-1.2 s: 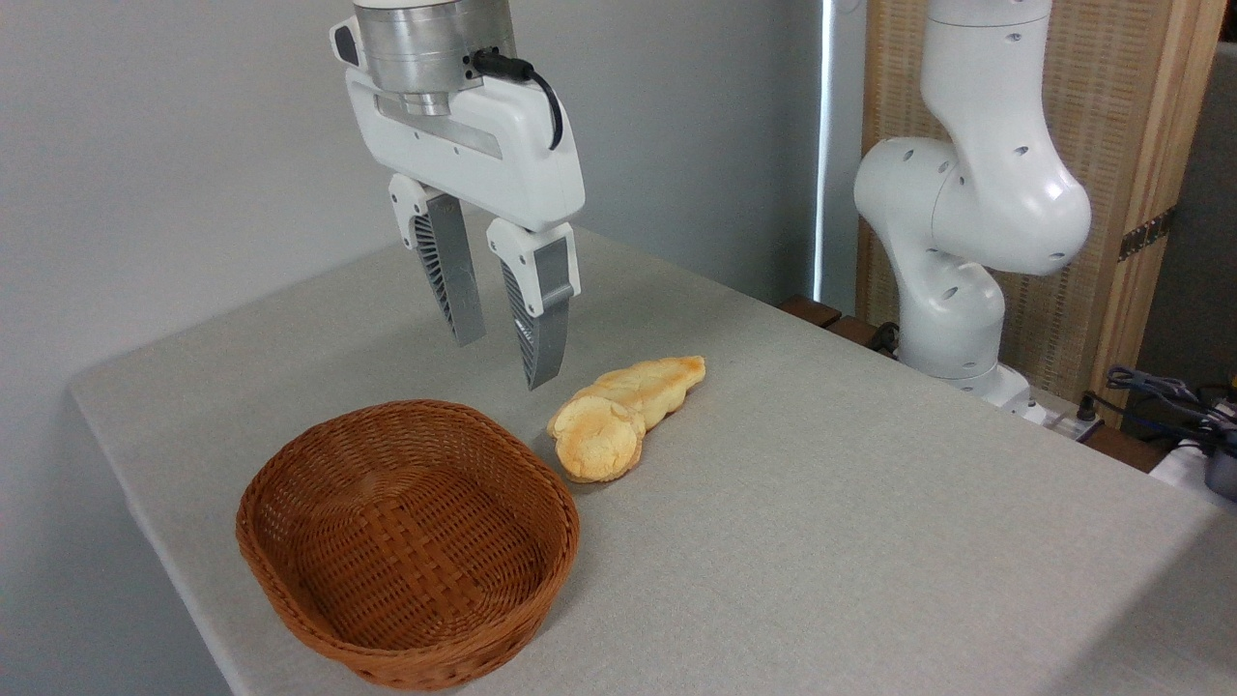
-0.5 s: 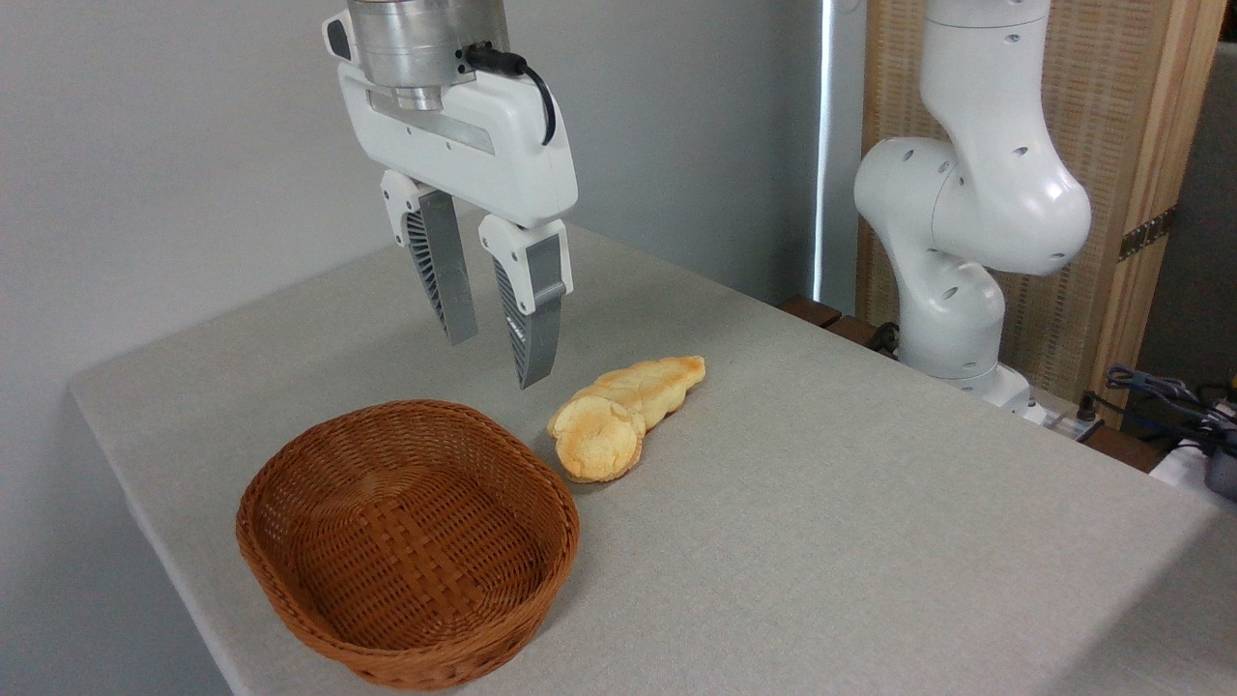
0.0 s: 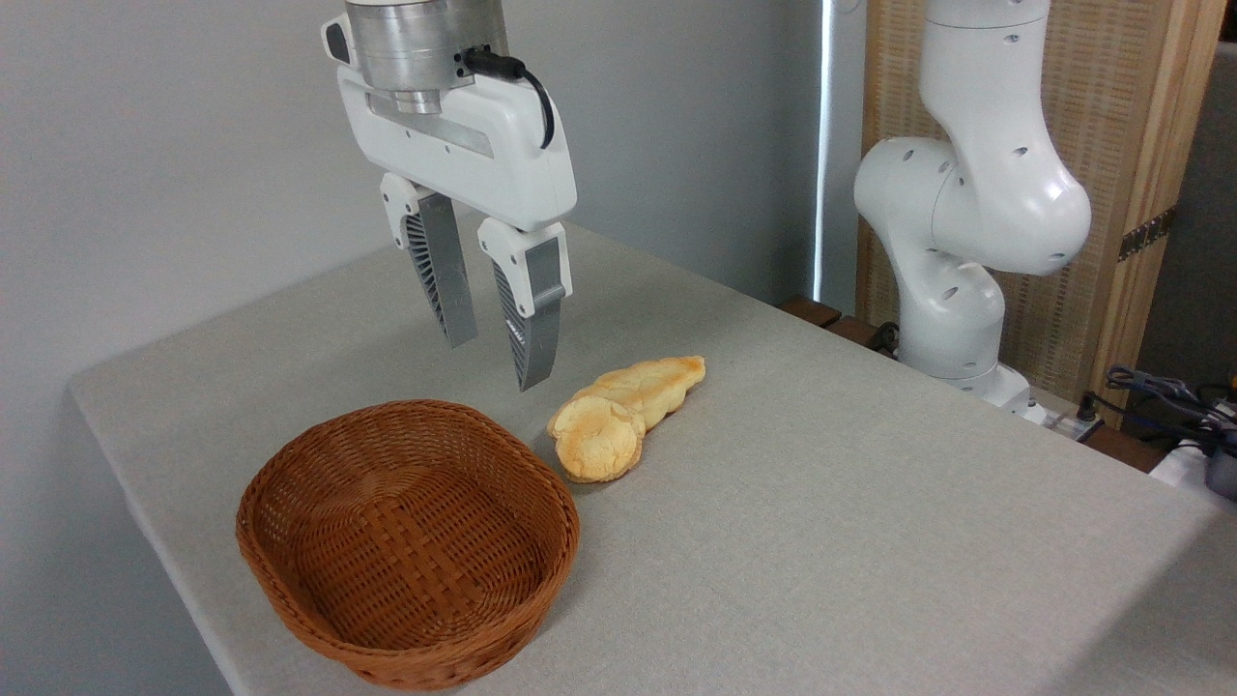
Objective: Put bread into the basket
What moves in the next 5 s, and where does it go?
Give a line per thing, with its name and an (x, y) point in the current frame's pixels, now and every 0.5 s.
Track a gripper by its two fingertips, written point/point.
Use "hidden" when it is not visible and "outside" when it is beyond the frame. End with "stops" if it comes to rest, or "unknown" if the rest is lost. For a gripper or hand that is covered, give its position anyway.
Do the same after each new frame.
round bread bun: (597, 439) (597, 439) (597, 439) (597, 439) (598, 440) (601, 446) (598, 448) (602, 448) (607, 447) (579, 408) (483, 400)
white gripper with grey fingers: (460, 344)/(532, 387) (501, 340)/(565, 384) (542, 336)/(598, 382) (565, 364)/(614, 412) (576, 407)/(620, 456) (583, 422)/(628, 475) (584, 432)/(627, 484) (585, 428)/(625, 478) (586, 421)/(624, 468) (558, 381)/(594, 424) (463, 374)/(500, 418)

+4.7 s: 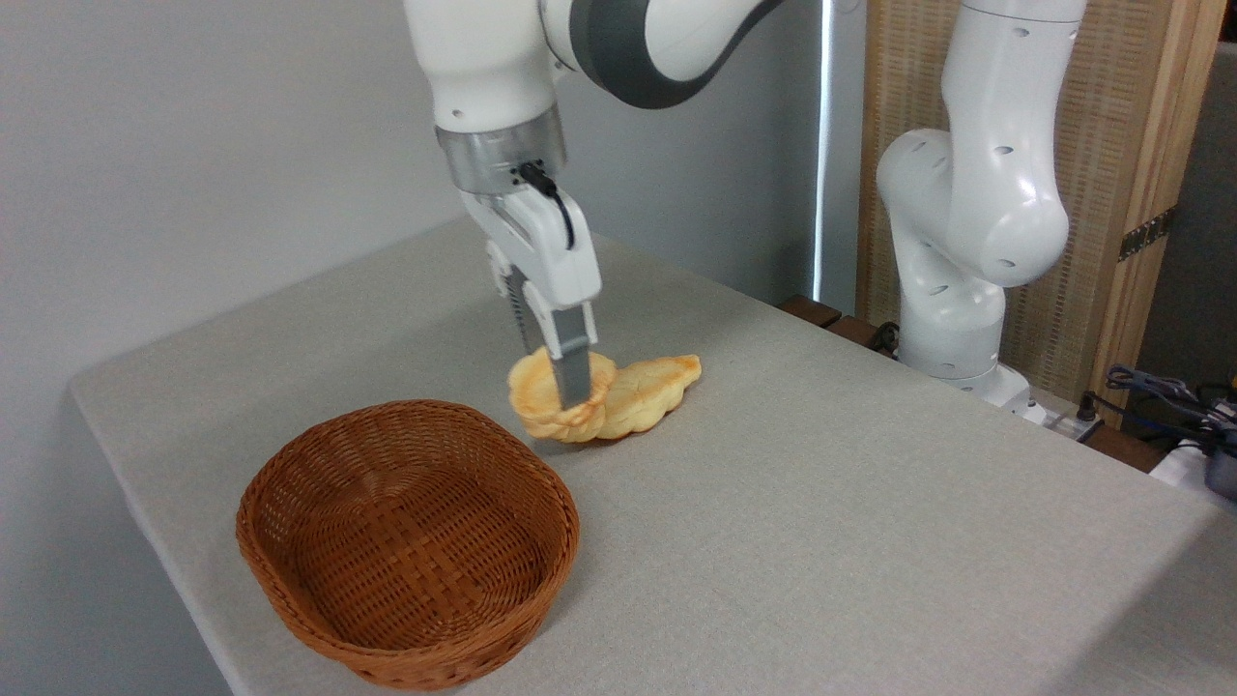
round bread bun: (560, 394) (431, 404) (394, 429) (406, 464) (419, 499) (431, 534) stops
white gripper with grey fingers: (539, 365)/(574, 408) (412, 379)/(450, 425) (373, 404)/(414, 452) (393, 392)/(441, 438) (413, 380)/(468, 424) (433, 367)/(495, 410) (458, 343)/(530, 384) (459, 347)/(531, 390) (464, 351)/(537, 394) stops

